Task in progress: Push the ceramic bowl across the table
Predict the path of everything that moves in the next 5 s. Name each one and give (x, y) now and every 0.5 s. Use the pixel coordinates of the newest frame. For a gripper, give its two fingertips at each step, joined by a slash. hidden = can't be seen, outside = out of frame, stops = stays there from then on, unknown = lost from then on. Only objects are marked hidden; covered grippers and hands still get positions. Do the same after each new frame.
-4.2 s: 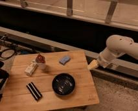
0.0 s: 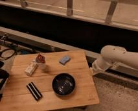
robot's right gripper: (90, 74)/(91, 74) (86, 76)/(87, 76) (81, 80)/(82, 79) (79, 82)/(80, 81) (78, 84)/(79, 83) (81, 84)/(82, 83) (78, 85)/(79, 84) (76, 85)/(77, 85) (77, 85)/(78, 84) (79, 84)/(80, 83) (75, 84)/(76, 83)

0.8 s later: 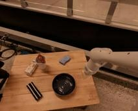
robot's right gripper: (83, 78)/(84, 78) (80, 81)/(81, 81) (78, 84)/(79, 83) (81, 84)/(82, 83) (80, 84)/(82, 84) (77, 85)/(78, 85) (76, 85)/(77, 84) (79, 84)/(79, 84) (78, 84)/(79, 84) (73, 84)/(74, 84) (78, 81)/(79, 81)

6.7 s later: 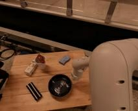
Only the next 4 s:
black ceramic bowl: (60, 86) (56, 88) (53, 90) (51, 91) (50, 92) (49, 93) (48, 93) (47, 94) (46, 96)
robot's right gripper: (73, 83)/(74, 82) (67, 83)/(67, 82) (64, 82)/(65, 82) (63, 83)/(64, 83) (62, 84)/(62, 83) (60, 85)/(61, 84) (59, 85)/(60, 85) (58, 87)/(58, 86) (58, 87)/(58, 87)

